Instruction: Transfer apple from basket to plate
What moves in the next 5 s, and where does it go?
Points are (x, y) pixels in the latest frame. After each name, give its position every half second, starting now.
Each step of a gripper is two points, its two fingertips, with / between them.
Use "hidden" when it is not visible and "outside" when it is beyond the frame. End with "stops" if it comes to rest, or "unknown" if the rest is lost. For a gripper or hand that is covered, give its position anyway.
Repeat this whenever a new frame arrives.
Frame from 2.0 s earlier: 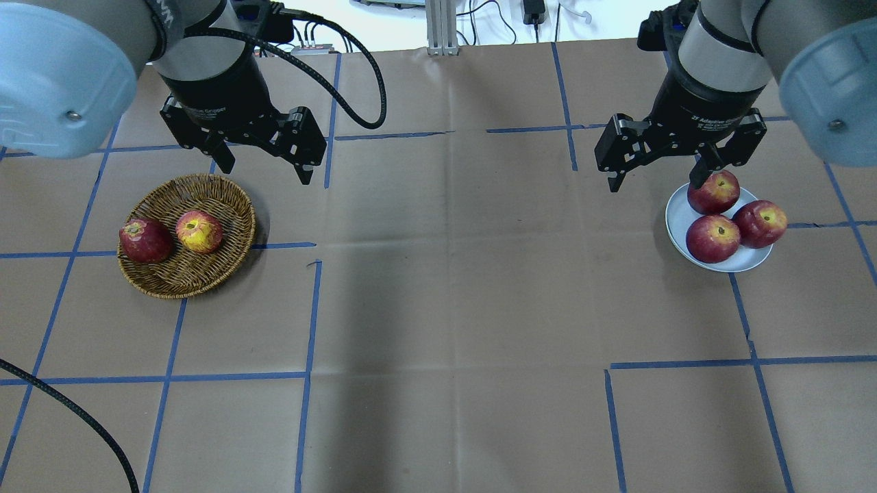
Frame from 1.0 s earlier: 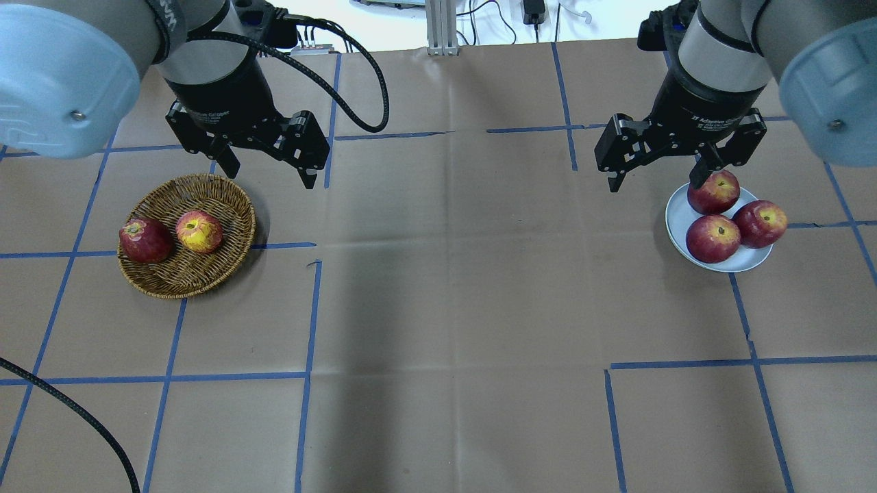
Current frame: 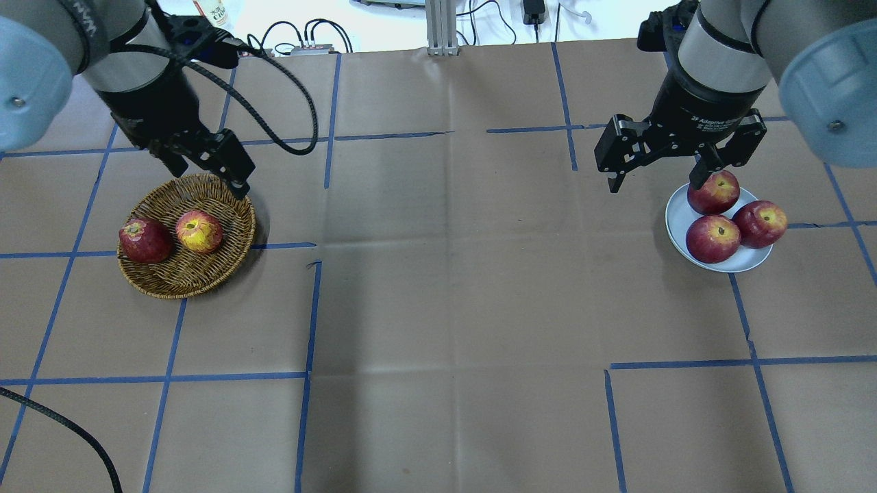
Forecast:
red-yellow apple: (200, 231) (200, 231) (200, 231) (200, 231) (200, 231) (200, 231) (202, 218) (283, 203) (349, 205) (401, 211) (443, 217)
robot's left gripper: (158, 188)/(208, 207) (154, 207)/(195, 227) (166, 209)/(202, 228) (178, 211)/(213, 230) (186, 222)/(219, 240) (192, 226)/(213, 237) (201, 206)/(223, 216) (281, 197)/(308, 203) (379, 209)/(408, 211) (422, 213)/(449, 214) (430, 218)/(457, 219)

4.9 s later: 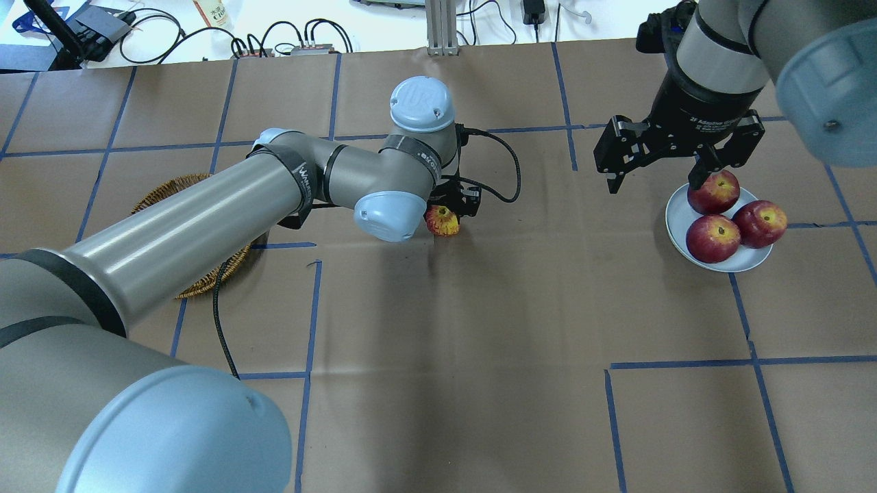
robot's left gripper: (429, 217)/(456, 218) (432, 219)/(460, 221) (423, 213)/(469, 216) (382, 183)/(433, 186) (268, 165)/(326, 173) (206, 179)/(270, 190) (203, 179)/(268, 190) (209, 186)/(273, 196) stops
robot's right gripper: (615, 186)/(689, 184) (615, 186)/(690, 184) (615, 186)/(690, 184) (614, 185)/(689, 183) (611, 181)/(685, 179) (539, 171)/(609, 171) (445, 169)/(505, 172) (415, 183)/(468, 185) (429, 196)/(478, 196) (432, 208)/(479, 207) (432, 213)/(476, 212)

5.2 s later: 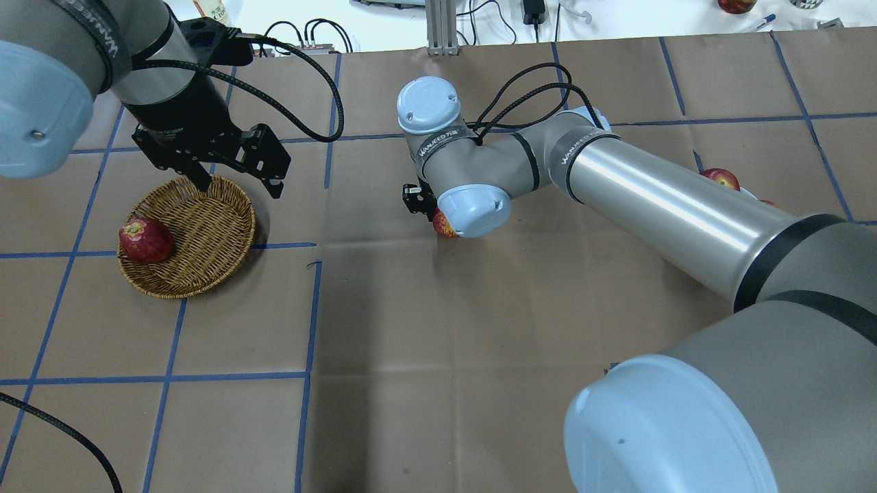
red-yellow apple: (449, 216) (451, 194) (484, 165) (599, 159) (714, 154) (750, 165) (749, 183) (748, 202) (743, 203) stops
robot's left gripper: (212, 186)/(278, 192) (213, 176)/(279, 180) (215, 171)/(280, 176) stops
robot's right gripper: (436, 214)/(472, 213) (440, 189)/(469, 189) (491, 153)/(525, 151) (608, 127)/(644, 120) (717, 147)/(751, 138) (742, 182)/(772, 174) (731, 205)/(759, 197) (732, 206)/(761, 198) (734, 189)/(784, 175) (746, 139)/(802, 123) (692, 135)/(759, 124)

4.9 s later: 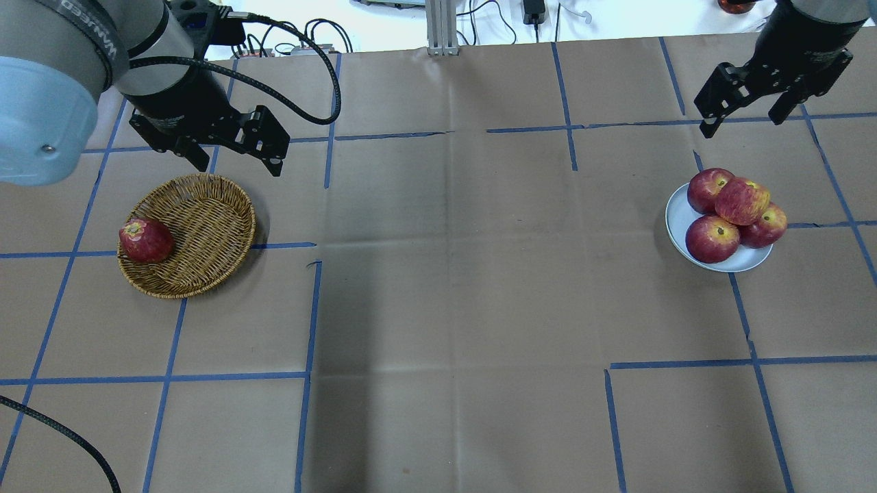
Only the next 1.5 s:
robot's right gripper: (709, 131)/(773, 119) (631, 163)/(703, 154) (619, 179)/(695, 173) (619, 179)/(696, 174)

